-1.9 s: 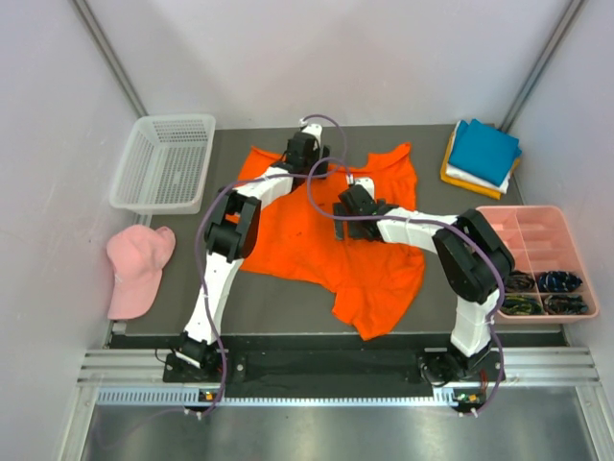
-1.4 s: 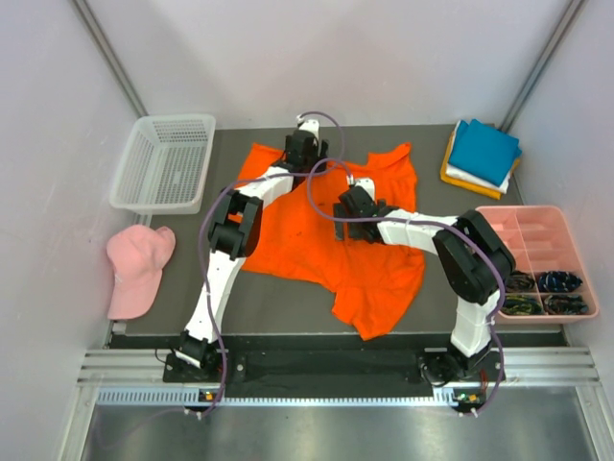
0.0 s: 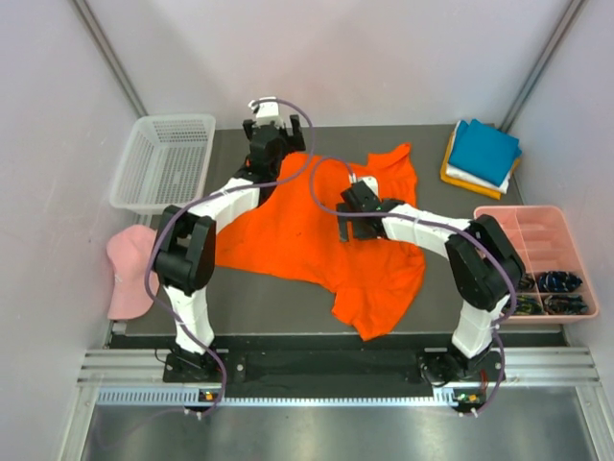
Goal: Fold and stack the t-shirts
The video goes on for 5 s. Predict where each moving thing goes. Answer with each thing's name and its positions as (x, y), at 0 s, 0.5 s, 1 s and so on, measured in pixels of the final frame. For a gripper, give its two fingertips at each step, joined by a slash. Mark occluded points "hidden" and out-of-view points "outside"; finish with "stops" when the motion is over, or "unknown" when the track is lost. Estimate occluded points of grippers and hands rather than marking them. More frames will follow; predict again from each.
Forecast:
robot's left gripper: (269, 133)/(299, 130) (302, 187)/(331, 191) (294, 209)/(322, 214) (298, 210)/(325, 213) (298, 210)/(325, 213) (294, 213)/(321, 216) (286, 210)/(315, 214) (283, 208)/(312, 212) (286, 218)/(313, 223) (284, 217)/(311, 222) (286, 217)/(307, 222)
robot's right gripper: (348, 235)/(378, 231) (366, 192)/(398, 191) (381, 173)/(413, 174) (370, 170)/(399, 169) (369, 175)/(397, 171) (372, 177)/(401, 174) (392, 161)/(425, 165) (394, 191)/(425, 197) (402, 183)/(428, 195) (390, 176)/(412, 191) (381, 172)/(400, 187)

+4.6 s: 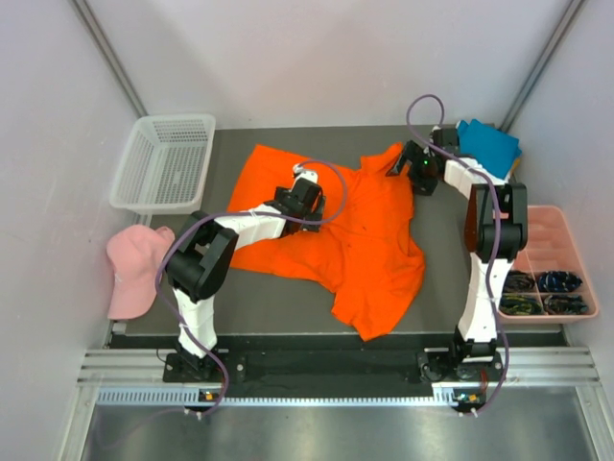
robot's right gripper: (387, 176)/(409, 190) (383, 171)/(399, 187) (392, 162)/(403, 179) (392, 164)/(404, 182) (393, 170)/(407, 188) (386, 166)/(394, 184) (389, 152)/(390, 171) (402, 144)/(401, 163) (410, 147)/(411, 167) (400, 156)/(407, 176) (390, 163)/(397, 181)

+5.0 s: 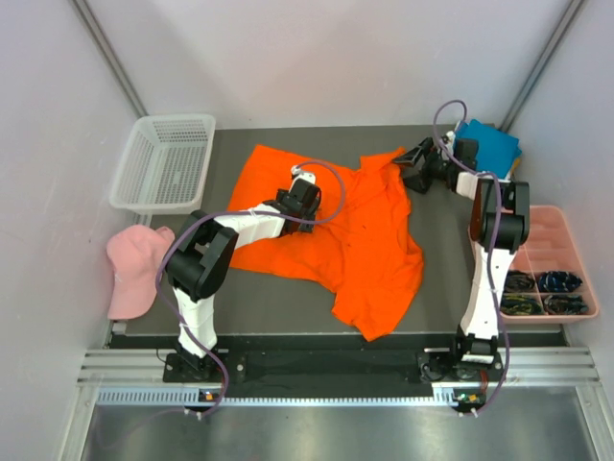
robot's right gripper: (390, 162)/(398, 181) (386, 155)/(386, 174) (394, 145)/(386, 164) (413, 135)/(404, 154) (414, 136)/(405, 154) (413, 134)/(406, 153) (416, 121)/(411, 140) (422, 119)/(432, 138) (420, 128)/(438, 145) (375, 155)/(400, 161) (368, 172)/(393, 175)

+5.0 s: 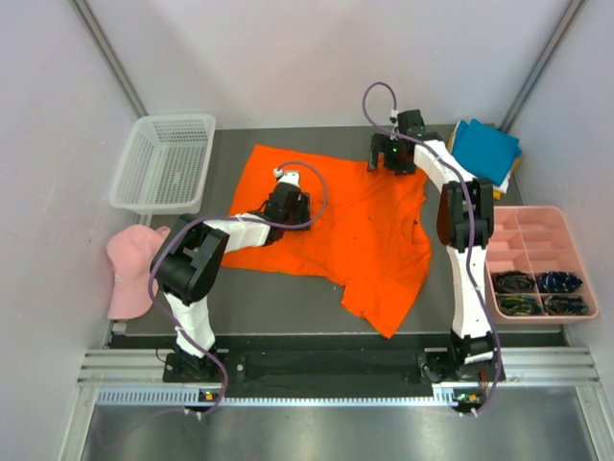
orange t-shirt: (340, 224) (339, 224) (338, 226) (334, 236) (333, 249) stops
robot's left gripper: (289, 222)/(307, 222) (289, 222)/(307, 222) (286, 226)/(305, 226) (284, 242)/(300, 240) (268, 239)/(289, 238) (294, 187)/(316, 187) (336, 159)/(355, 161) (348, 175)/(364, 176) (354, 180)/(368, 180) (360, 186)/(373, 187) (368, 186)/(376, 187)
robot's right gripper: (367, 171)/(393, 174) (375, 191)/(402, 195) (365, 220)/(395, 220) (359, 246)/(390, 246) (376, 233)/(410, 238) (397, 171)/(429, 181) (405, 165)/(434, 175) (400, 177)/(428, 186) (403, 178)/(424, 185) (403, 181)/(424, 188) (406, 182)/(421, 187)

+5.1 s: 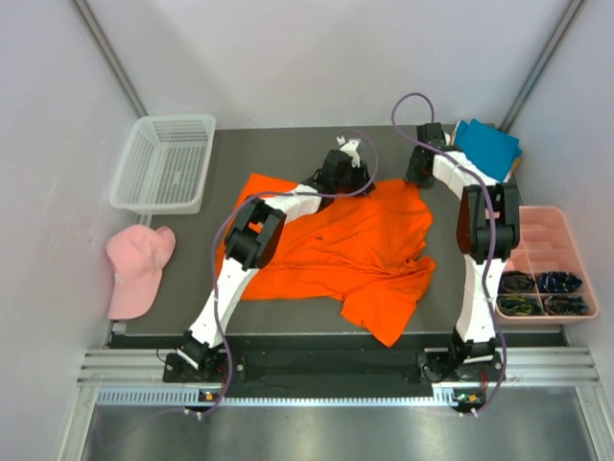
orange t-shirt: (333, 250) (333, 249) (333, 248) (335, 243) (338, 237) (342, 231) (345, 222) stops
robot's left gripper: (369, 187)/(375, 188) (371, 188)/(372, 188) (368, 185)/(369, 185) (368, 164)/(368, 164) (366, 152)/(367, 152) (361, 145)/(361, 145) (356, 134)/(356, 134) (321, 134)/(343, 128) (304, 135)/(328, 131) (259, 122)/(290, 118) (232, 163)/(260, 159)
robot's right gripper: (409, 183)/(418, 186) (414, 188)/(414, 188) (415, 179)/(415, 179) (421, 157)/(421, 157) (421, 149)/(421, 149) (422, 143)/(422, 143) (420, 130)/(420, 130) (419, 126)/(443, 135) (420, 127)/(446, 135) (417, 162)/(445, 175) (404, 242)/(434, 253)

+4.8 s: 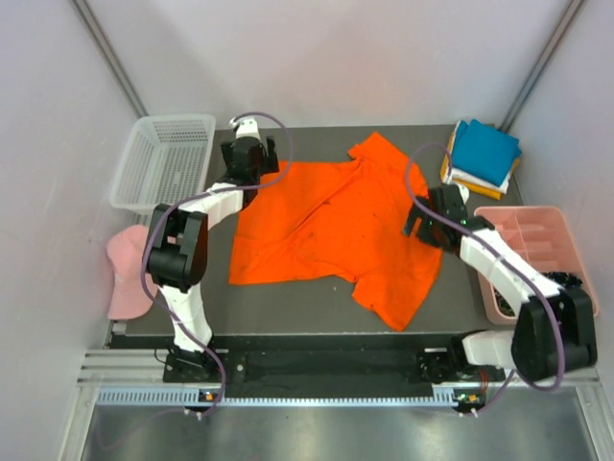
orange t-shirt: (345, 225) (345, 225) (345, 225) (345, 225) (345, 225) (345, 225) (345, 225) (340, 222) (336, 221) (331, 219) (329, 218)
robot's left gripper: (239, 161)/(268, 157) (240, 162)/(265, 159) (239, 156)/(259, 153) (243, 164)/(261, 160) (245, 163)/(260, 160) (248, 165)/(254, 164) (251, 164)/(251, 164) (250, 158)/(250, 158) (240, 157)/(240, 157) (233, 156)/(233, 156) (219, 158)/(239, 154)
robot's right gripper: (406, 230)/(435, 241) (407, 247)/(437, 258) (409, 251)/(440, 263) (411, 252)/(441, 263) (412, 253)/(443, 264) (414, 253)/(445, 265) (414, 253)/(446, 265) (413, 255)/(444, 267) stops

